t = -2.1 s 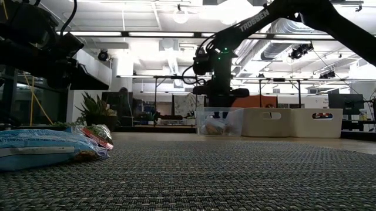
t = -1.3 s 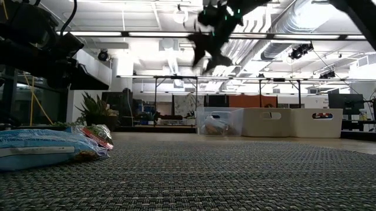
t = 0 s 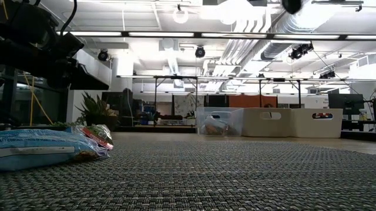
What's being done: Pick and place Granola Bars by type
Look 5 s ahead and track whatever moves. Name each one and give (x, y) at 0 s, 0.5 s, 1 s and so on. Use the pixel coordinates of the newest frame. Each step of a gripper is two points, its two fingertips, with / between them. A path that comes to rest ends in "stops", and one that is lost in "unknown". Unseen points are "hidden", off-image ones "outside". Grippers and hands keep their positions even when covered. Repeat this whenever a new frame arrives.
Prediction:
robot's left gripper: (108, 87)/(108, 87) (106, 83)/(106, 82) (107, 78)/(107, 78) (107, 40)/(107, 40) outside outside (37, 5)/(37, 3) outside outside outside outside
robot's right gripper: outside outside/(268, 13) (275, 0)/(278, 17) (287, 9)/(289, 24) (296, 28)/(301, 39) (303, 39)/(308, 49) (305, 43)/(311, 52) stops

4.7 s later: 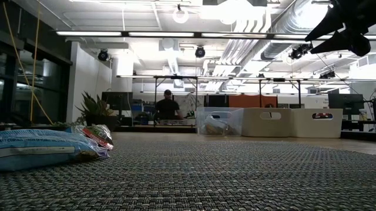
light blue granola bar: (46, 150) (46, 150) (46, 150) (46, 150) (45, 150) (45, 149) (35, 146) (31, 143) (30, 139) (36, 140) (38, 144)
dark blue Quaker granola bar: hidden hidden hidden hidden hidden hidden hidden hidden (13, 110) (19, 102) (23, 100)
robot's left gripper: outside outside outside outside/(21, 63) outside outside outside outside outside outside outside
robot's right gripper: (304, 42)/(310, 52) (306, 43)/(311, 53) (311, 44)/(313, 54) (314, 44)/(314, 54) stops

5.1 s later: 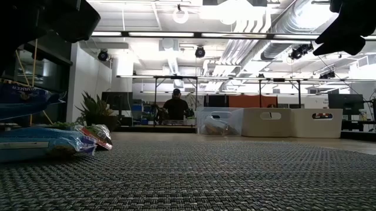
dark blue Quaker granola bar: (23, 100) (129, 58) (234, 15) (265, 4) (269, 2) (269, 2) (270, 2) (271, 1) (271, 1) (271, 1) (270, 5)
robot's left gripper: outside (115, 69)/(120, 66) (245, 4)/outside outside outside outside outside outside outside outside outside
robot's right gripper: (316, 45)/(314, 54) (314, 40)/(312, 51) (298, 1)/(293, 19) outside outside outside outside outside outside outside outside

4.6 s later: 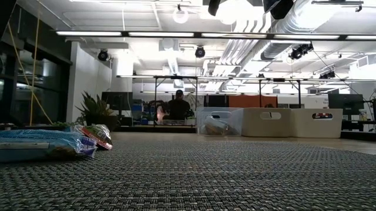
dark blue Quaker granola bar: (271, 1) (269, 6) (268, 11) (266, 16) (268, 51) (288, 79) (296, 104) hidden hidden hidden hidden
robot's left gripper: outside outside (259, 3)/outside (216, 53)/(236, 40) (194, 67)/(214, 59) (190, 69)/(210, 62) (181, 73)/(199, 68) (179, 74)/(197, 69) (179, 74)/(197, 69) (164, 70)/(181, 68) (99, 21)/(106, 7)
robot's right gripper: outside outside outside outside/(246, 4) (252, 41)/(253, 43) (283, 76)/(286, 76) (284, 108)/(287, 108) (284, 113)/(289, 113) (275, 96)/(283, 97) (261, 23)/(266, 30) (276, 1)/(278, 10)

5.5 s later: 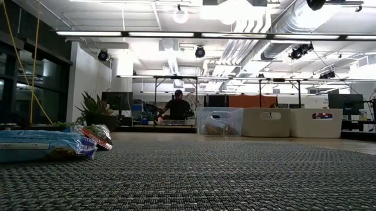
light blue granola bar: (40, 145) (40, 145) (40, 145) (40, 146) (39, 146) (43, 145) (49, 141) (110, 75) (154, 26) hidden hidden
green and red granola bar: (96, 137) (96, 137) (96, 137) (96, 137) (96, 137) (100, 137) (105, 137) stops
robot's left gripper: outside outside outside outside outside outside outside (15, 120)/(2, 117) outside outside outside

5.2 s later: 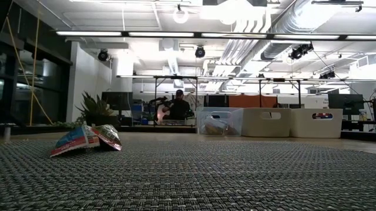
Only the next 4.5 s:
light blue granola bar: hidden hidden hidden hidden hidden hidden hidden hidden (260, 14) (286, 56)
robot's left gripper: outside outside outside outside outside outside outside (191, 17)/(206, 10) (141, 46)/(153, 44) (84, 97)/(94, 104)
robot's right gripper: outside outside outside outside outside outside outside outside (246, 5)/(247, 7) (274, 54)/(276, 54)

